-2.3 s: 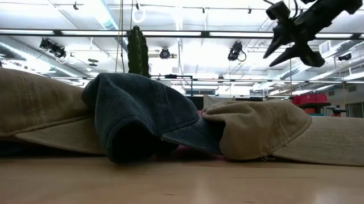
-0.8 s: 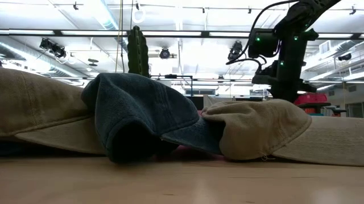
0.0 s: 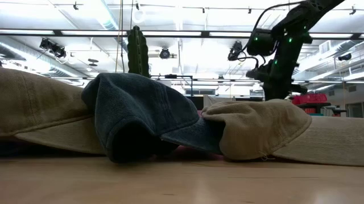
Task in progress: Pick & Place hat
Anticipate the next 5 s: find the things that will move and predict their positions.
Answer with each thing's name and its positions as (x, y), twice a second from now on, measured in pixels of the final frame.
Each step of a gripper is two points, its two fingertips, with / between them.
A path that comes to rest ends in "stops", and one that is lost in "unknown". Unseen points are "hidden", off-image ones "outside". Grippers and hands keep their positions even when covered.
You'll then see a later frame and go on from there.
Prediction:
robot's right gripper: (267, 111)/(267, 111) (287, 111)/(287, 111) (286, 124)/(286, 124) (274, 124)/(274, 124) (280, 121)/(282, 121) (279, 79)/(290, 85) (300, 47)/(314, 58) (330, 48)/(346, 60) outside (345, 113)/outside (331, 112)/(347, 129)

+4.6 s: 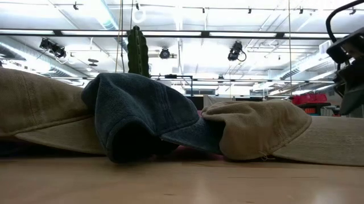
tan baseball cap: (284, 133) (282, 134) (276, 86) (261, 30) (246, 16) (253, 25) (248, 3) (255, 14) (259, 52) (261, 70) (263, 82)
blue denim baseball cap: (151, 120) (148, 119) (136, 119) (126, 119) stops
robot's right gripper: (339, 113)/(363, 136) (335, 119)/(342, 126) (332, 80)/(332, 80) outside outside (293, 10)/(293, 10) outside outside (289, 32)/(289, 32) (290, 53)/(290, 53) (289, 65)/(289, 65)

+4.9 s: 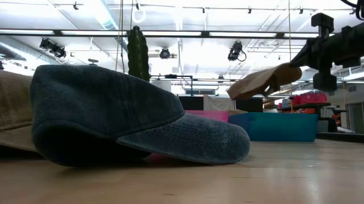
tan baseball cap: (264, 81) (259, 86) (252, 89) (250, 97) (246, 103) (244, 108) stops
blue plastic bin: (273, 127) (273, 127) (273, 127) (273, 127) (272, 127) (267, 127) stops
robot's right gripper: (290, 63)/(290, 63) (284, 68)/(284, 68) (273, 71)/(273, 71) (272, 81)/(272, 81) (270, 93)/(270, 93) (267, 103)/(267, 103) (262, 106)/(263, 111) (258, 94)/(260, 107) (257, 53)/(256, 65) outside/(254, 1) outside

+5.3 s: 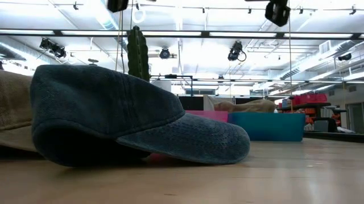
blue denim baseball cap: (126, 119) (126, 119) (126, 119) (128, 118) (132, 116) (140, 114) hidden hidden hidden hidden hidden
robot's left gripper: (153, 0)/outside (110, 33)/(124, 19) (96, 80)/(120, 68) (107, 91)/(132, 76) (117, 97)/(130, 89) (128, 55)/(128, 54) outside outside outside outside outside
robot's right gripper: outside (254, 10)/(254, 14) (252, 8)/(252, 12) (252, 13)/(252, 17) (248, 7)/(248, 11) (247, 7)/(247, 10) (244, 10)/(244, 16) outside/(237, 16) outside/(213, 14) outside outside

